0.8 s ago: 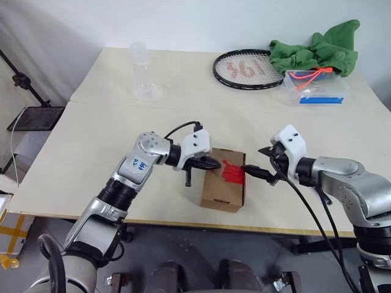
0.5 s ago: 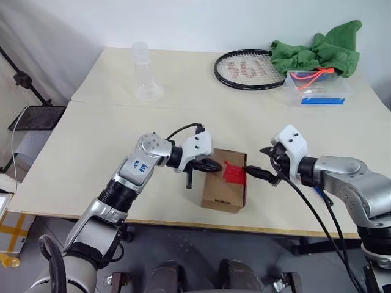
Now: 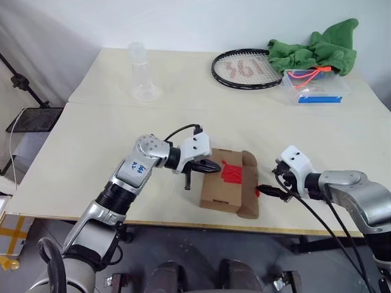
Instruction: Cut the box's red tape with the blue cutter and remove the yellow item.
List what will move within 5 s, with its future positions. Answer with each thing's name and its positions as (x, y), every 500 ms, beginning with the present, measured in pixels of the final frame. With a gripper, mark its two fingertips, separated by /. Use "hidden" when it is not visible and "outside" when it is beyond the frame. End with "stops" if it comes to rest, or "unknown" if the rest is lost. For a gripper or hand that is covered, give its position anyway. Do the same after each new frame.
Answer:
cardboard box with red tape: (228, 182) (229, 182) (226, 182) (226, 181) (231, 174) (240, 161) (240, 163) (240, 164) (239, 168) (237, 176) (241, 178)
yellow and white egg-shaped toy: hidden hidden hidden hidden hidden hidden hidden hidden (210, 178) (212, 182) (215, 185)
left gripper: (221, 170)/(220, 167) (222, 170)/(221, 167) (220, 170)/(219, 167) (219, 169)/(218, 167) (218, 163)/(217, 160) (214, 163)/(213, 160) (216, 161)/(216, 159) (219, 160)/(218, 158) (200, 166)/(199, 164) (192, 176)/(192, 173) (198, 166)/(197, 147)
right gripper: (255, 187)/(271, 172) (250, 177)/(252, 175) (239, 174)/(240, 173) (237, 174)/(237, 173) (246, 166)/(246, 165) (247, 148)/(247, 146) (245, 149)/(246, 147) (243, 150)/(245, 148) (259, 156)/(260, 154) (258, 168)/(259, 167) (266, 175)/(276, 166)

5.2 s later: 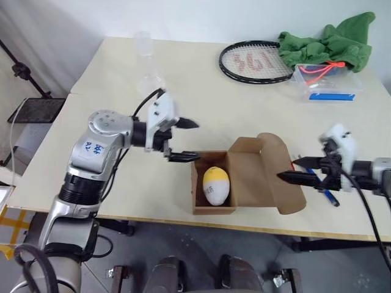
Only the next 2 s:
cardboard box with red tape: (244, 176) (244, 176) (246, 182) (247, 185) (253, 186)
yellow and white egg-shaped toy: (216, 186) (216, 186) (216, 174) (206, 137) (159, 142)
left gripper: (201, 157)/(200, 126) (216, 200)/(222, 169) (217, 176)/(218, 163) (206, 136)/(200, 124) (153, 142)/(137, 120)
right gripper: (276, 175)/(292, 162) (285, 165)/(299, 139) (286, 162)/(302, 135) (294, 160)/(305, 129) (297, 158)/(304, 132)

